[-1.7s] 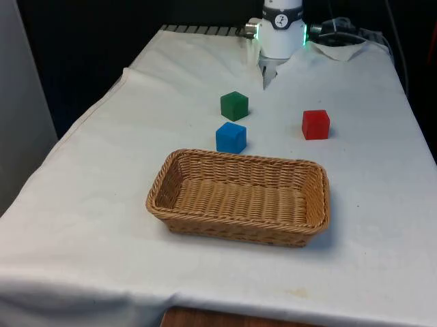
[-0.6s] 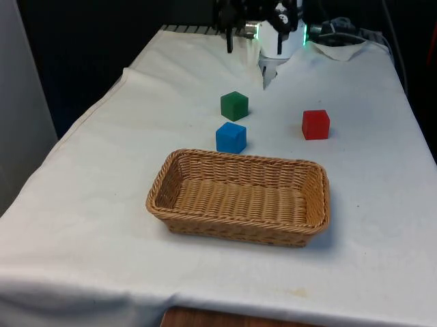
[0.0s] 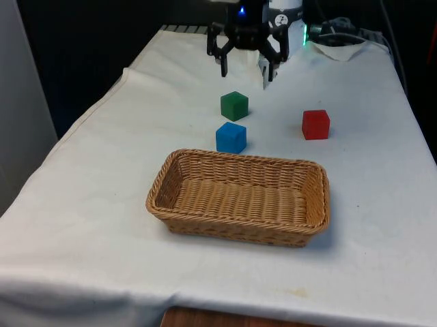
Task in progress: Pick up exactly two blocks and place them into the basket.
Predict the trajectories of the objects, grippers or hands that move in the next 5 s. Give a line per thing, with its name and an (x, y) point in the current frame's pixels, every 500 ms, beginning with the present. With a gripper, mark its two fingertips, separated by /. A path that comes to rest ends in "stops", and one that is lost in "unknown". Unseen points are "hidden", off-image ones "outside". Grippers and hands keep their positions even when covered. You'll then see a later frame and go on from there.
black two-finger gripper: (224, 76)/(270, 81) (221, 91)/(266, 97) (218, 106)/(261, 114) (217, 118)/(259, 127) (216, 127)/(257, 137) (213, 132)/(254, 144) (212, 136)/(253, 148) (212, 136)/(253, 148) (212, 136)/(253, 148) (212, 136)/(253, 148) (216, 139)/(250, 148)

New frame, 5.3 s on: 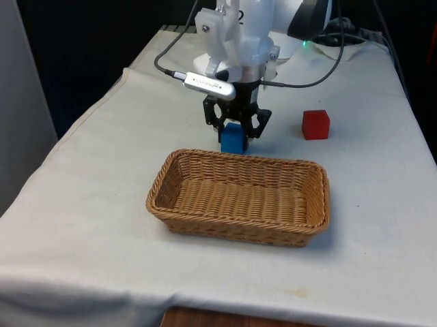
blue block: (233, 139) (233, 139) (233, 139) (239, 123) (253, 118) (262, 133) (268, 154) (275, 174) (271, 194) (266, 206) (266, 206)
black two-finger gripper: (220, 142)/(245, 149) (220, 142)/(245, 149) (219, 142)/(244, 149) (225, 125)/(252, 133) (238, 121)/(268, 128) (246, 136)/(277, 144) (251, 157)/(283, 166) (257, 177)/(290, 187) (253, 181)/(299, 195) (251, 175)/(308, 191) (257, 161)/(317, 174)

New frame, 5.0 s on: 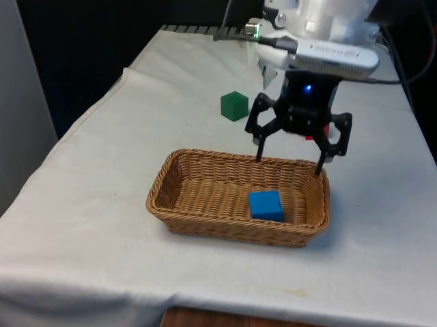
black two-finger gripper: (257, 161)/(317, 174) (266, 140)/(326, 155) (268, 126)/(328, 142) (274, 110)/(335, 127) (280, 101)/(337, 115) (285, 99)/(339, 110) (290, 96)/(341, 105) (295, 93)/(343, 100) (298, 94)/(344, 99) (296, 112)/(340, 117) (293, 119)/(334, 124)

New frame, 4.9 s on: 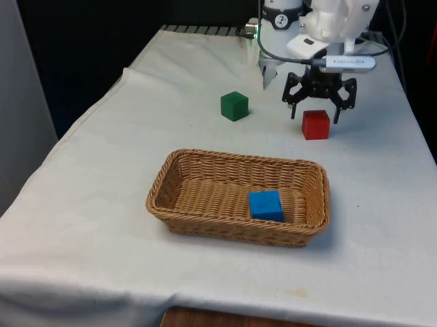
red block: (315, 125) (315, 125) (314, 120) (314, 109) (303, 107) (287, 114) (268, 134) (253, 156) (239, 178) (230, 191) (230, 191)
black two-finger gripper: (292, 119)/(335, 123) (298, 122)/(331, 125) (301, 119)/(328, 121) (299, 107)/(328, 109) (287, 105)/(319, 107) (271, 112)/(303, 115) (251, 129)/(286, 133) (234, 146)/(276, 151) (216, 162)/(266, 168) (211, 166)/(266, 173) (226, 153)/(281, 159)

